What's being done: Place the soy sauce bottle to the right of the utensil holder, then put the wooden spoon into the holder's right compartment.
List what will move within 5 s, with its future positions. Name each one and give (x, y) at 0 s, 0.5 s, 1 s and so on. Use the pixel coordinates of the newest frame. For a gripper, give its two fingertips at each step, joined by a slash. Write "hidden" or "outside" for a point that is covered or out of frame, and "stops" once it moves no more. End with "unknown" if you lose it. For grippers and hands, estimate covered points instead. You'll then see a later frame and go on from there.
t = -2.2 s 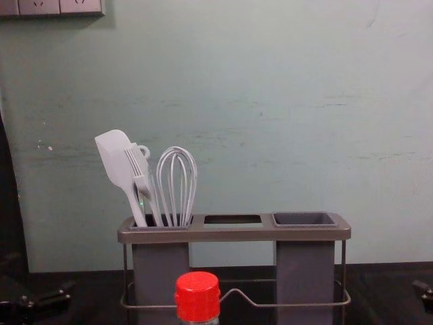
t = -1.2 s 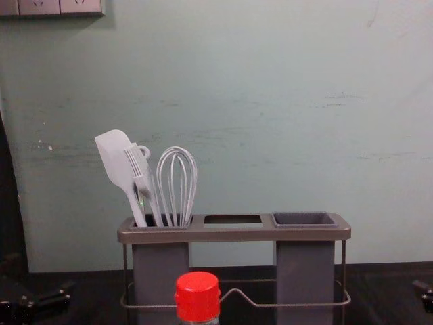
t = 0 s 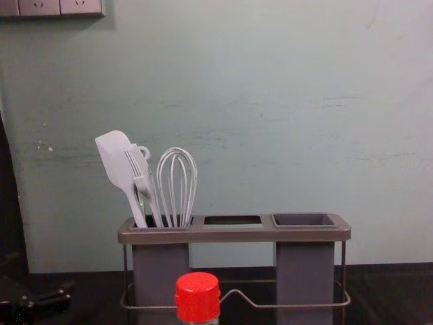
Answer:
soy sauce bottle with red cap: (198, 324) (198, 324) (198, 324) (198, 324) (198, 324) (198, 324) (198, 322) (200, 312) (305, 285) (411, 284) (418, 280)
right gripper: outside outside (277, 324)/(332, 294) (246, 324)/(302, 290) (193, 324)/(253, 283) (156, 320)/(215, 278) (148, 308)/(197, 273) (160, 275)/(192, 255) (268, 222)/(297, 207) (388, 219)/(411, 207) (398, 216)/(420, 206)

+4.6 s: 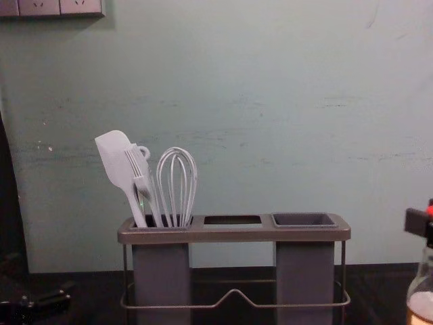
soy sauce bottle with red cap: (431, 284) (415, 279) (400, 274) (389, 273) (382, 274) (378, 276) (373, 277) stops
right gripper: (411, 221)/(432, 209) (395, 214)/(416, 205) (380, 209)/(401, 202) (370, 209)/(392, 203) (365, 210)/(387, 205) (364, 208)/(393, 202) (365, 198)/(408, 188) (366, 189)/(419, 171) (311, 272)/(368, 246) (280, 317)/(338, 299) (274, 324)/(332, 314)

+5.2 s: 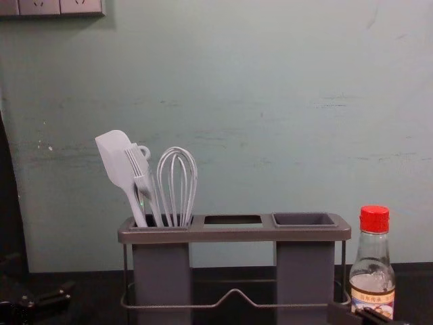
right gripper: (274, 324)/(332, 313) (271, 324)/(327, 321) outside outside outside outside outside outside outside outside outside

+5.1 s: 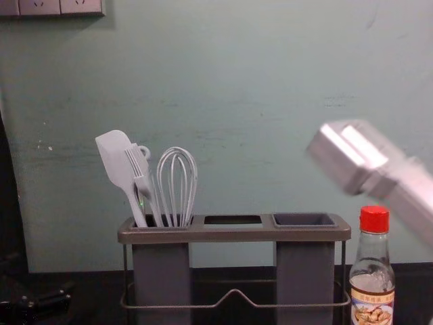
wooden spoon: hidden (379, 320) (428, 252) (432, 234) (432, 232) (408, 186) (364, 115) (333, 94) (312, 116) (296, 142) (299, 175)
right gripper: outside (306, 302)/(365, 269) (366, 220)/(432, 184) (383, 196)/(432, 166) (382, 195)/(432, 165) (352, 129)/(419, 100) (321, 42)/(390, 22) (299, 27)/(365, 12) (280, 52)/(340, 34) (266, 79)/(320, 59) (270, 115)/(323, 95)

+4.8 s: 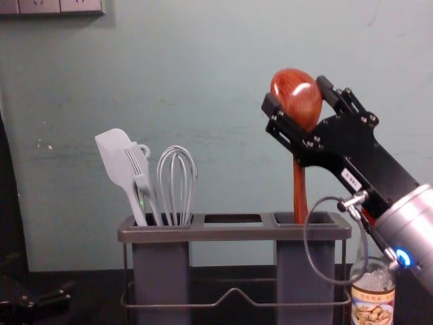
wooden spoon: (299, 164) (300, 191) (300, 225) (309, 230) (317, 234) stops
right gripper: (269, 104)/(323, 83) (270, 133)/(323, 114) (270, 142)/(324, 123) (276, 116)/(335, 97) (283, 87)/(348, 67) (317, 56)/(381, 33) (389, 57)/(420, 34) outside outside outside (412, 254)/(432, 235)

